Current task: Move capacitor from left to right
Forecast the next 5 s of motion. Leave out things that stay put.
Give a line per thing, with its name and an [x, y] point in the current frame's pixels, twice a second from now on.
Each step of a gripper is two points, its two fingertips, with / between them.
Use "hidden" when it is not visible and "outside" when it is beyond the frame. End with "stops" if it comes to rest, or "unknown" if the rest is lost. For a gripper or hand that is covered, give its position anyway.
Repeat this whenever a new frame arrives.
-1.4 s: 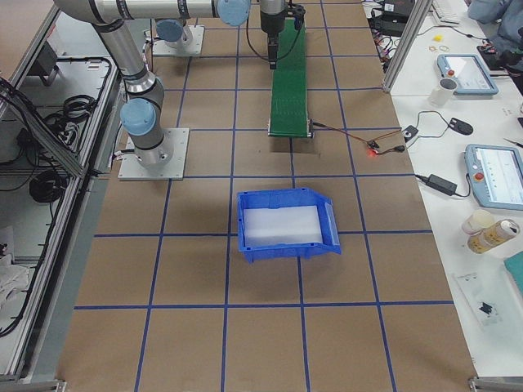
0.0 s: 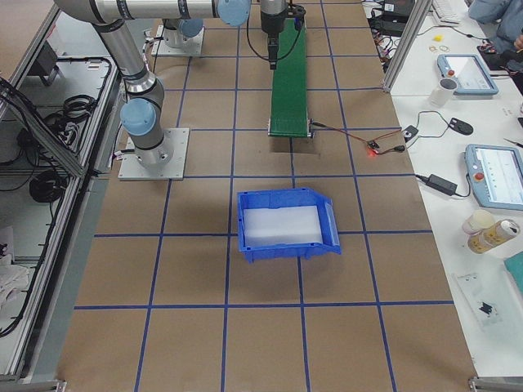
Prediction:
robot's left gripper: outside outside outside outside outside outside outside outside outside [292, 9]/[292, 12] [290, 18]/[290, 20]

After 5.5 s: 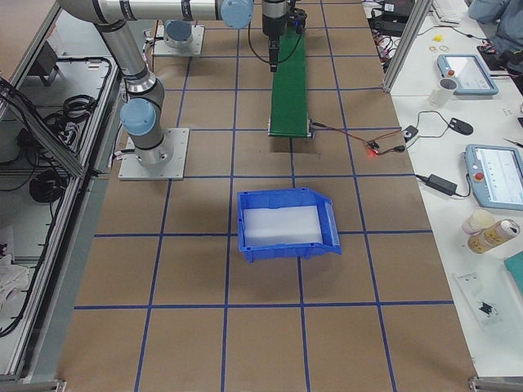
robot's left gripper: [289, 17]/[289, 21] [286, 9]/[287, 17] outside/[272, 4] outside outside outside outside outside outside stops
robot's right gripper: [275, 57]/[274, 72] [275, 57]/[274, 72] [276, 57]/[275, 73] [290, 73]/[290, 88] [293, 86]/[293, 101] [297, 89]/[297, 104] [296, 90]/[295, 108] [295, 91]/[294, 110] stops

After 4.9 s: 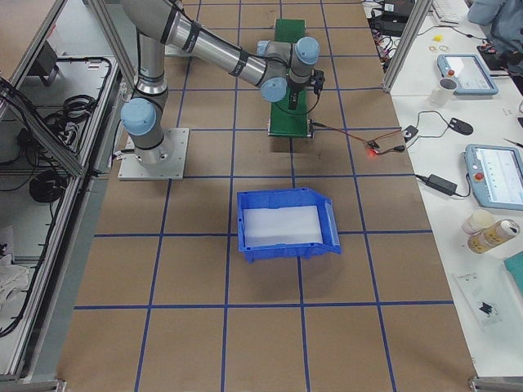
small dark cylindrical capacitor: hidden hidden hidden hidden [290, 110] [295, 113] [298, 136] [299, 174] [299, 197] [299, 210] [299, 223]
robot's right gripper: [292, 90]/[290, 108] [292, 89]/[290, 107] [290, 89]/[289, 106] [290, 95]/[289, 111] [290, 101]/[290, 115] [293, 111]/[294, 117] [305, 114]/[307, 119] [306, 162]/[309, 168] [296, 214]/[300, 222] [293, 220]/[298, 230] [301, 180]/[313, 200]

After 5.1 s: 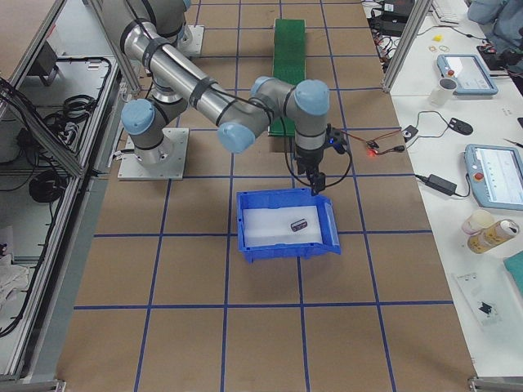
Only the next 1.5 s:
robot's right gripper: [303, 173]/[315, 193] [300, 98]/[308, 114] [281, 60]/[285, 75] [278, 58]/[281, 72]

